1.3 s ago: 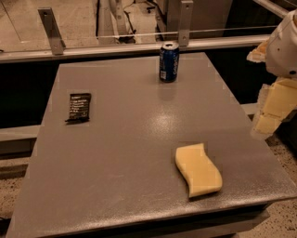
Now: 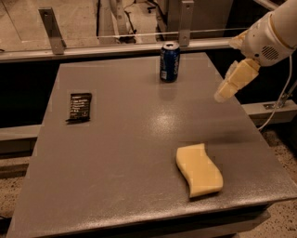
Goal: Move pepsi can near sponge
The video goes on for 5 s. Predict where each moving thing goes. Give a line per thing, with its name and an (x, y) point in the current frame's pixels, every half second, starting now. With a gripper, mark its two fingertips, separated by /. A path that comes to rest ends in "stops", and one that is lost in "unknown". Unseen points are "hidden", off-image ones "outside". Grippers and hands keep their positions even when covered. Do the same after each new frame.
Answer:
blue pepsi can: (169, 62) (169, 62) (169, 62) (169, 62) (167, 63) (165, 63) (169, 58) (182, 65) (196, 75) (204, 88) (204, 104)
robot gripper: (218, 98)/(231, 43) (197, 88)/(214, 41) (181, 80)/(200, 40) (169, 76)/(189, 42) (161, 71)/(175, 48) (157, 66)/(165, 52) (161, 62)/(169, 48) (174, 70)/(182, 54) (188, 82)/(195, 64) (196, 96)/(203, 77) (196, 113)/(204, 92)

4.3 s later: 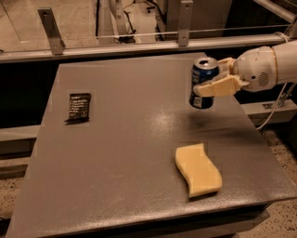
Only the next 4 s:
blue pepsi can: (204, 83) (204, 99) (201, 110) (197, 118) (194, 125) (192, 129) (194, 131) stops
yellow sponge: (198, 171) (198, 171) (198, 172) (198, 174) (199, 178) (199, 180) stops
robot gripper: (195, 90)/(203, 72) (196, 107)/(204, 87) (194, 119)/(201, 98) (190, 128)/(196, 106) (187, 136)/(193, 112) (189, 145)/(190, 112) (198, 159)/(187, 103) (210, 159)/(202, 94) (228, 148)/(224, 85)

